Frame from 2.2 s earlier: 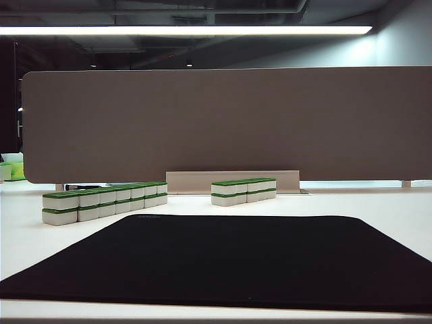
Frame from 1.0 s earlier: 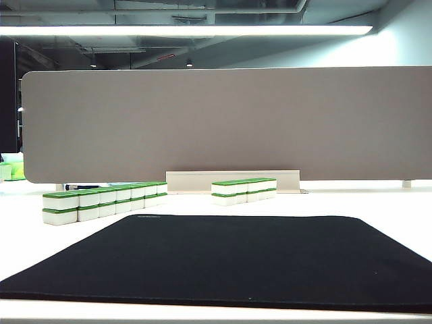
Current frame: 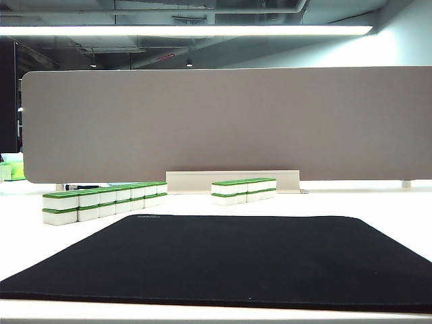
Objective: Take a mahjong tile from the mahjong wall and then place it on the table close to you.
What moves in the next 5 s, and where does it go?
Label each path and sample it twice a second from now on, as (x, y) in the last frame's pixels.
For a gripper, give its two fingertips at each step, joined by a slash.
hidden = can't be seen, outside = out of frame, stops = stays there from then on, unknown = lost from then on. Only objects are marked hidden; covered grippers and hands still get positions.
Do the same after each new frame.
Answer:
robot's left gripper: outside outside outside outside outside outside (9, 54)/(11, 53) (38, 82)/(51, 76) (40, 117)/(55, 116) (38, 155)/(64, 156) (35, 189)/(63, 191)
robot's right gripper: outside outside (402, 12)/(402, 12) (372, 9)/(372, 9) (372, 10)/(372, 10) (374, 14)/(374, 14) (376, 17)/(376, 17) (377, 20)/(377, 20) (377, 20)/(377, 20) (377, 20)/(377, 20) (379, 27)/(379, 27)

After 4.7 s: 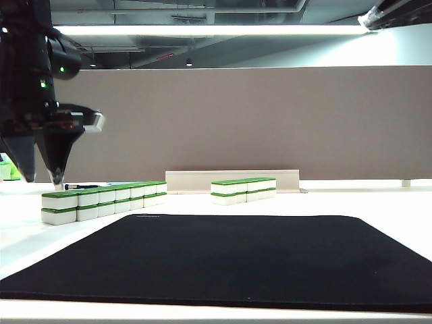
stack of two green and white mahjong tiles: (59, 209) (59, 209) (59, 209) (59, 209) (59, 209) (57, 208) (54, 192) (51, 178) (129, 163) (211, 163) (256, 194)
robot's left gripper: (34, 179)/(59, 180) (42, 188)/(69, 191) (46, 206)/(73, 210) (47, 214)/(73, 218) (51, 216)/(71, 219) (52, 219)/(68, 222) (50, 204)/(63, 205) (45, 190)/(58, 190) (125, 176)/(137, 171) (208, 174)/(216, 175) (254, 203)/(259, 207)
robot's right gripper: (378, 23)/(378, 23) (380, 27)/(380, 27) (380, 27)/(380, 27) (380, 27)/(380, 27) (380, 27)/(380, 27) (380, 27)/(380, 27) (380, 27)/(380, 27) (380, 27)/(380, 27) (381, 30)/(381, 30) (395, 43)/(395, 43) outside

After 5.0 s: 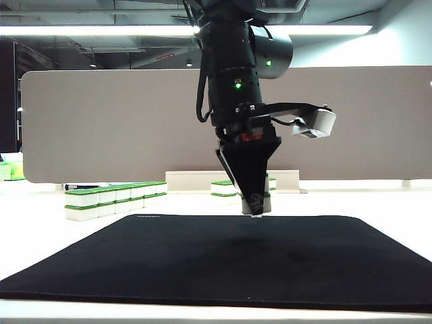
stack of two green and white mahjong tiles: (256, 194) (266, 221) stops
robot's left gripper: (254, 203)/(259, 207) (265, 234)/(271, 242) (244, 211)/(252, 219) (129, 203)/(149, 206) (94, 168)/(117, 171) (69, 166)/(94, 165) (71, 174)/(96, 173) (71, 192)/(95, 192) (74, 204)/(98, 204) (72, 214)/(96, 215) (74, 215)/(89, 215)

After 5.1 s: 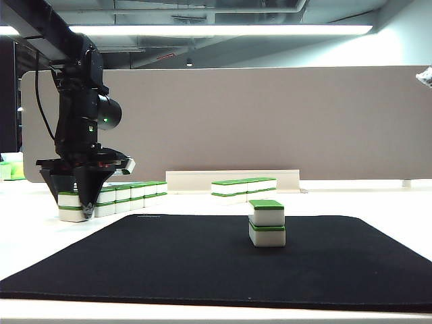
stack of two green and white mahjong tiles: (76, 206) (86, 173) (142, 158) (195, 175) (206, 197) (210, 207) (215, 217) (218, 223) stops
robot's left gripper: (72, 216)/(86, 216) (82, 185)/(97, 183) (138, 170)/(150, 167) (211, 174)/(217, 174) (216, 221)/(221, 223) (226, 238)/(231, 238) (215, 235)/(219, 240) (218, 237)/(226, 242) (221, 238)/(230, 243) (228, 225)/(242, 231) (216, 194)/(230, 200)

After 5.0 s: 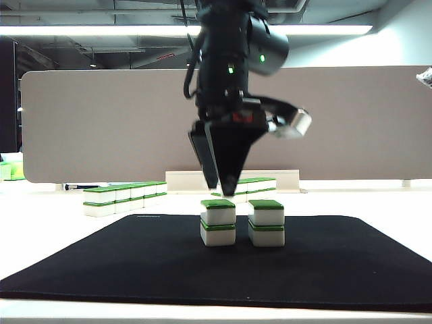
robot's left gripper: (215, 189)/(228, 194) (183, 75)/(185, 75) (151, 19)/(153, 19) outside outside outside (2, 29)/(7, 30) outside outside outside outside

